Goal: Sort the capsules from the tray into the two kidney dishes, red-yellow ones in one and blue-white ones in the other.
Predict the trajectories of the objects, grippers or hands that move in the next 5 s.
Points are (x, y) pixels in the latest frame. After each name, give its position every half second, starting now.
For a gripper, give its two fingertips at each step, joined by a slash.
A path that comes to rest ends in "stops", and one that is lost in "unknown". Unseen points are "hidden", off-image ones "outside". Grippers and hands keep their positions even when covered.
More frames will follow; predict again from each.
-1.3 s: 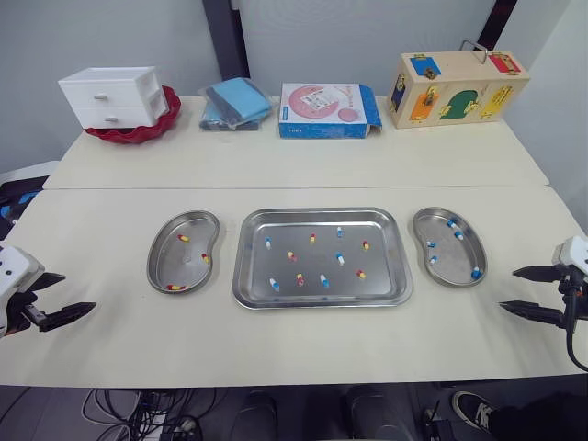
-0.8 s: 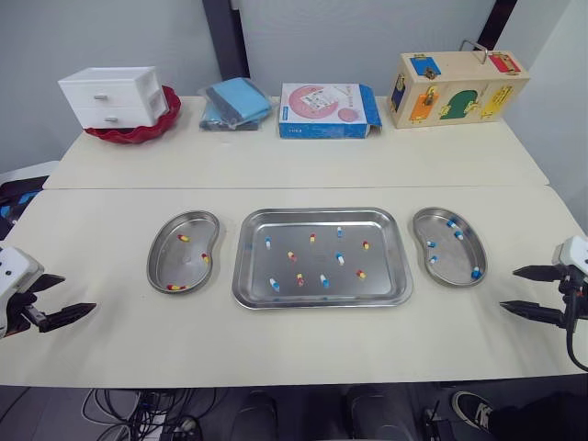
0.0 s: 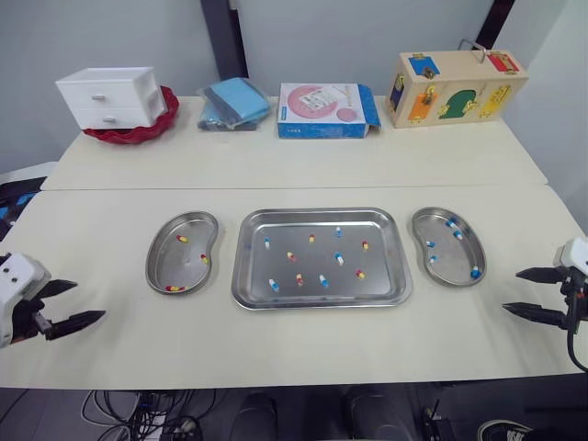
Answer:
blue-white capsule: (274, 286) (277, 285) (281, 285) (283, 285) (280, 284) (279, 284) (291, 277) (326, 264) (419, 260) (464, 261) (460, 269)
left gripper: (78, 284)/(107, 311) (123, 292)/(154, 325) (168, 300)/(201, 338) (204, 306)/(240, 347) (205, 301)/(243, 344) (205, 296)/(244, 340) (212, 293)/(249, 340) (227, 297)/(259, 351) (245, 306)/(270, 368) (254, 306)/(277, 370) (252, 308)/(275, 372)
right gripper: (514, 275)/(502, 305) (444, 263)/(433, 297) (374, 250)/(364, 288) (310, 244)/(300, 284) (284, 257)/(274, 293) (278, 270)/(273, 292) (291, 273)/(290, 280) (326, 261)/(325, 267) (419, 256)/(416, 262) (463, 256)/(459, 261) (467, 252)/(456, 264)

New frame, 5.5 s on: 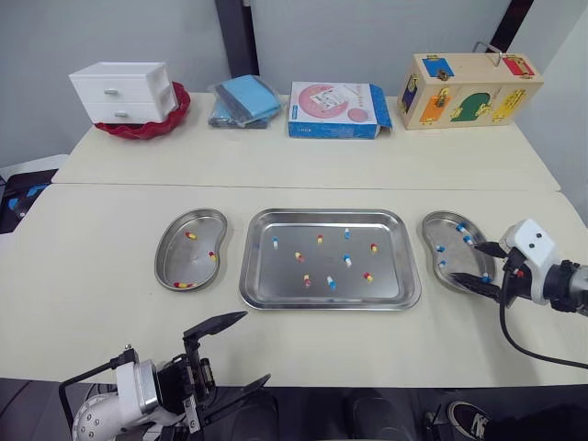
blue-white capsule: (275, 243) (277, 243) (276, 243) (277, 243) (275, 242) hidden hidden (260, 241) (266, 241) hidden hidden
left gripper: (248, 312)/(271, 374) (191, 297)/(227, 340) (181, 303)/(218, 343) (187, 300)/(225, 338) (194, 295)/(233, 332) (195, 293)/(235, 328) (195, 292)/(236, 326) (193, 298)/(234, 332) (192, 302)/(231, 336) stops
right gripper: (473, 246)/(449, 274) (528, 264)/(510, 295) (540, 270)/(525, 303) (434, 240)/(420, 275) (312, 225)/(297, 256) (276, 230)/(263, 256) (269, 231)/(262, 252) (267, 235)/(265, 243) (269, 235)/(267, 245) (265, 232)/(263, 246) (262, 232)/(260, 245)

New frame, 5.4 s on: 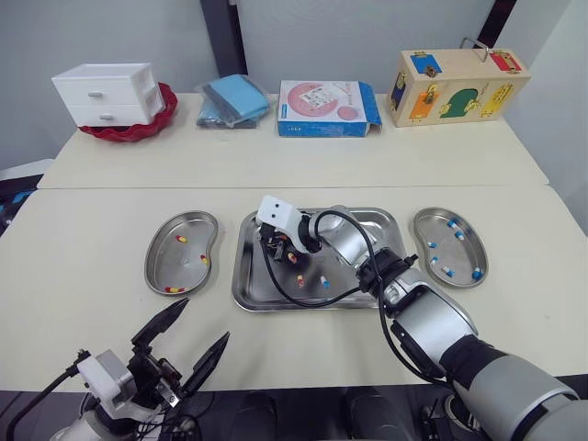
left gripper: (189, 298)/(229, 332) (202, 300)/(241, 337) (242, 303)/(269, 359) (249, 304)/(273, 361) (248, 304)/(273, 361) (246, 303)/(272, 358) (224, 296)/(253, 343) (171, 277)/(210, 309) (67, 289)/(109, 311) (94, 275)/(130, 302) (120, 261)/(151, 293)
right gripper: (262, 235)/(261, 242) (271, 222)/(271, 228) (408, 229)/(406, 234) (461, 237)/(458, 241) (468, 239)/(465, 243) (475, 235)/(461, 246) (488, 238)/(460, 263) (499, 263)/(479, 294) (503, 300)/(492, 335) (490, 299)/(476, 338) (477, 299)/(461, 340)

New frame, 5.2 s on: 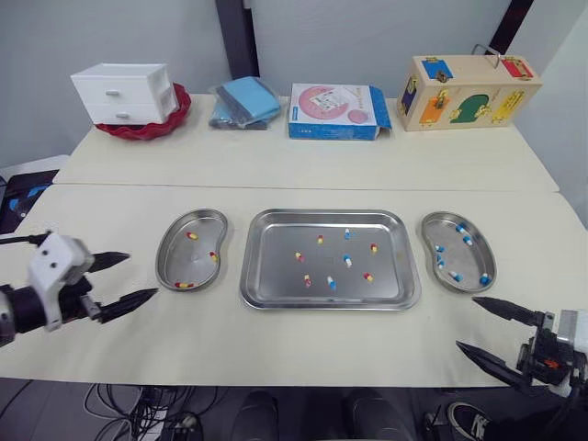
red-yellow capsule: (307, 280) (308, 280) (311, 280) (311, 280) (311, 280) (311, 280) (311, 280) (275, 266) (207, 248) (187, 238) (186, 239)
left gripper: (130, 255)/(159, 289) (236, 240)/(247, 283) (292, 262)/(295, 302) (311, 259)/(312, 289) (315, 268)/(316, 289) (314, 272)/(315, 294) (313, 276)/(314, 286) (277, 262)/(281, 270) (208, 245)/(214, 252) (187, 232)/(204, 250) (187, 229)/(212, 254)
right gripper: (471, 299)/(455, 341) (455, 302)/(439, 348) (451, 303)/(431, 347) (447, 302)/(426, 345) (447, 302)/(424, 345) (446, 302)/(423, 345) (447, 300)/(423, 343) (422, 313)/(408, 368) (413, 307)/(404, 365) stops

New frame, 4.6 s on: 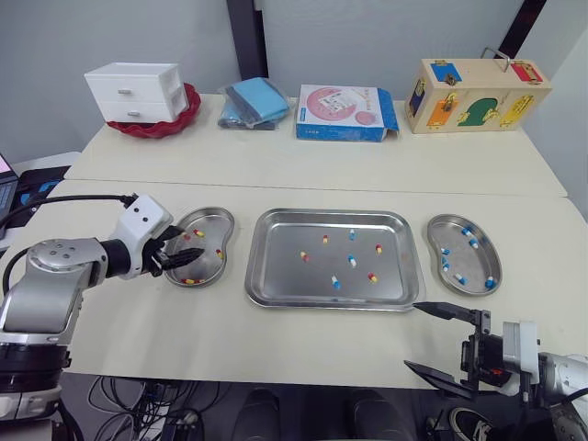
left gripper: (186, 230)/(205, 250) (188, 229)/(213, 255) (160, 238)/(189, 263) (89, 270)/(126, 290) (69, 275)/(109, 294) (166, 242)/(194, 272) (277, 226)/(289, 260) (298, 236)/(311, 269) (302, 243)/(311, 266) (305, 248)/(309, 259) (295, 244)/(298, 250)
right gripper: (412, 304)/(403, 361) (412, 304)/(403, 360) (429, 303)/(418, 358) (479, 296)/(463, 338) (488, 300)/(473, 341) (446, 306)/(433, 356) (426, 306)/(407, 352) (424, 303)/(402, 347) (423, 301)/(400, 345) stops

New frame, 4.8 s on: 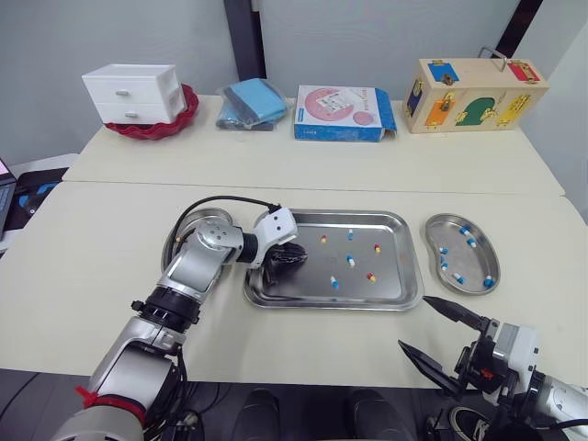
left gripper: (305, 250)/(308, 256) (281, 235)/(284, 242) (201, 233)/(206, 239) (187, 242)/(192, 246) (183, 239)/(202, 253) (164, 242)/(195, 264) (81, 270)/(119, 291) (74, 287)/(111, 307) (123, 282)/(152, 311) (175, 291)/(201, 333) (228, 300)/(251, 355)
right gripper: (422, 297)/(398, 340) (414, 304)/(395, 354) (413, 305)/(401, 360) (410, 303)/(401, 358) (411, 303)/(402, 357) (428, 303)/(418, 354) (510, 303)/(493, 340) (529, 308)/(512, 340) (500, 304)/(491, 345) (426, 281)/(413, 318) (352, 257)/(334, 292)

